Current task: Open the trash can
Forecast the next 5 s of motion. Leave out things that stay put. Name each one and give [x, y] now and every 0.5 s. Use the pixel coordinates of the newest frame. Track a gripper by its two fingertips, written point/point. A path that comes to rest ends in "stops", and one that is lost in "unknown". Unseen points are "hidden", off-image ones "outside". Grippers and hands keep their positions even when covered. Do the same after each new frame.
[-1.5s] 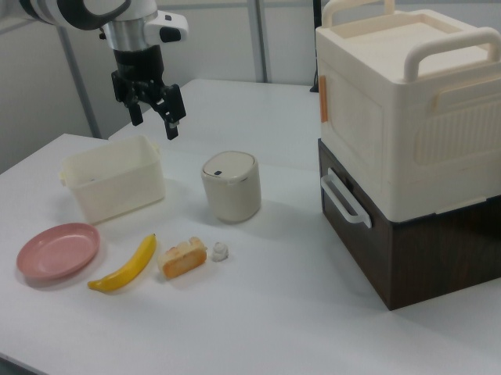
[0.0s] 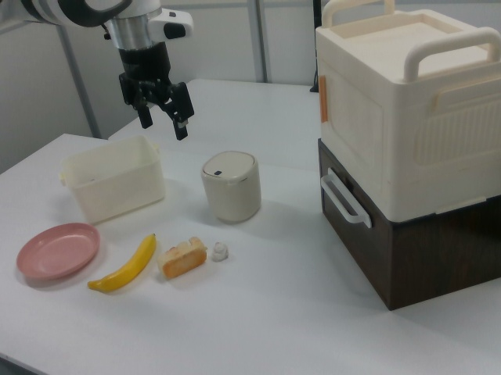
gripper: [181, 136]/[149, 126] [184, 136]/[153, 128] [184, 136]/[152, 129] [184, 137]/[152, 130] [184, 138]/[152, 130] [187, 148]/[157, 140] [200, 161]/[198, 160] [222, 154]/[222, 154] [218, 174]/[218, 174] [219, 172]/[219, 171] [225, 168]/[224, 168]

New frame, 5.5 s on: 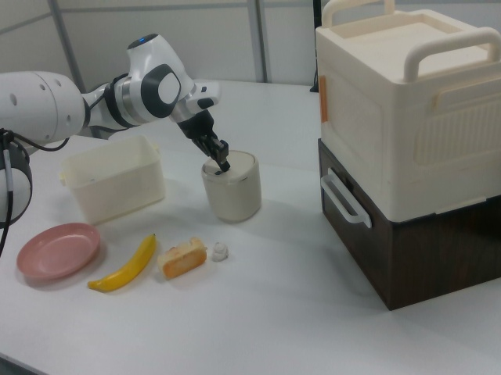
cream trash can lid: [229, 164] [232, 153] [235, 142] stops
gripper: [227, 169]/[227, 169] [225, 151]/[225, 151] [205, 114]/[205, 114] [175, 132]/[175, 132] [176, 133]/[174, 133] [181, 136]/[155, 128] [178, 133]/[145, 124] [173, 132]/[140, 123] stops

